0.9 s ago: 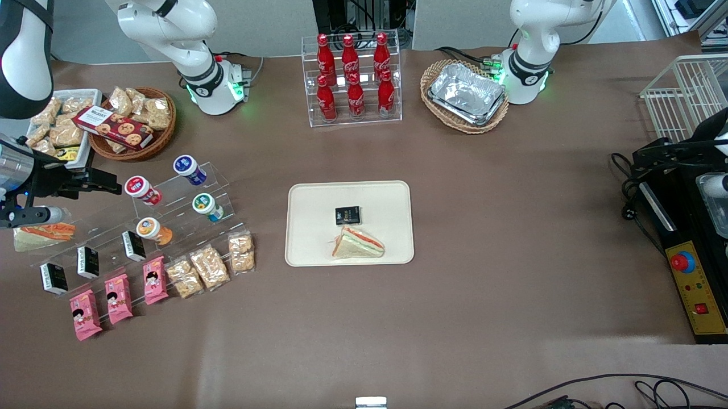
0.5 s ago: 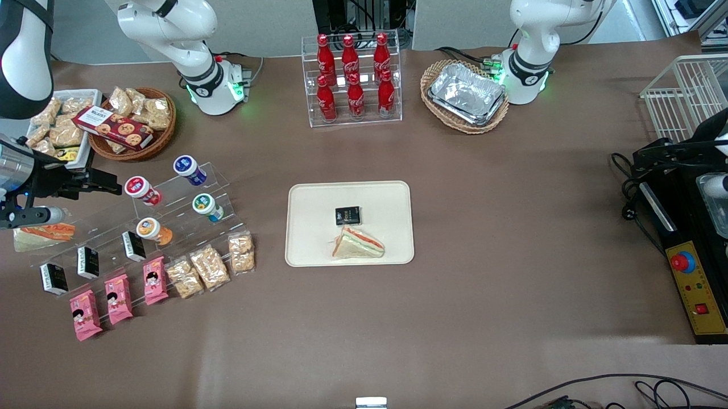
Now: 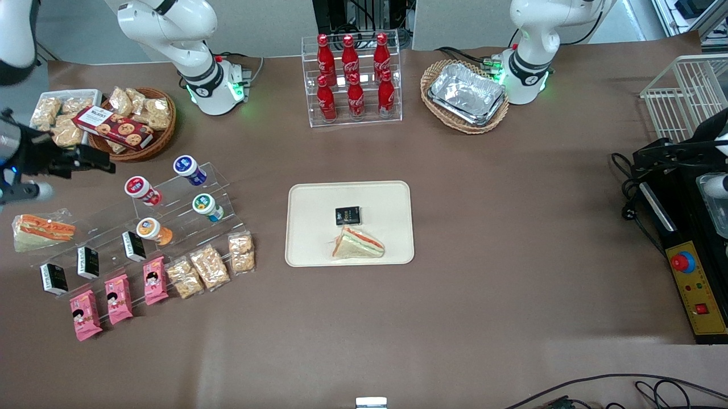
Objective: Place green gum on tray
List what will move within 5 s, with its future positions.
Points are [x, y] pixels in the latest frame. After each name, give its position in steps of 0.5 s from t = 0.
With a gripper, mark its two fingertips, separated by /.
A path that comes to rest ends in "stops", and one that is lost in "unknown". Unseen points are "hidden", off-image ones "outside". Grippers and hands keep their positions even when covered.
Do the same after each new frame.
green gum bottle: [207, 207] [207, 207] [207, 207] [207, 207] [207, 207] [207, 207] [207, 207] [189, 211] [154, 197] [157, 183] [235, 187]
gripper: [73, 174]/[113, 169] [113, 164]/[152, 162] [160, 188]/[194, 186] [179, 196]/[212, 193] [185, 205]/[217, 201] [188, 207]/[219, 203] [195, 209]/[215, 206] [174, 215]/[193, 210] [130, 196]/[153, 190] [134, 178]/[158, 173] [230, 176]/[253, 174]

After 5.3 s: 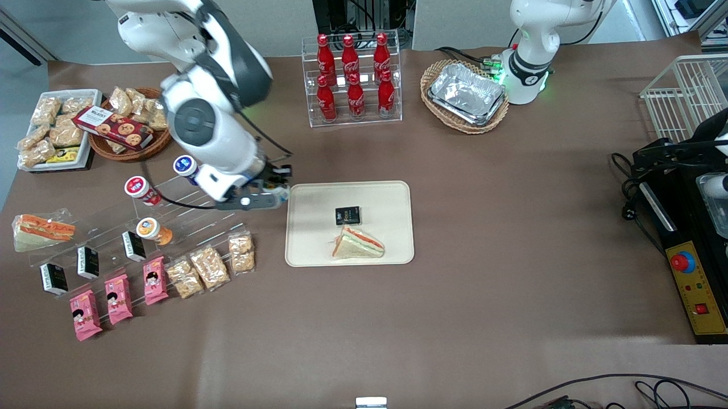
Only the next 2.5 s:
green gum bottle: [276, 190] [299, 201] [310, 210] stops
gripper: [265, 186]/[286, 185] [287, 201]/[306, 199] [301, 210]/[319, 209] [303, 212]/[322, 211] [248, 216]/[280, 216] [159, 198]/[193, 195]

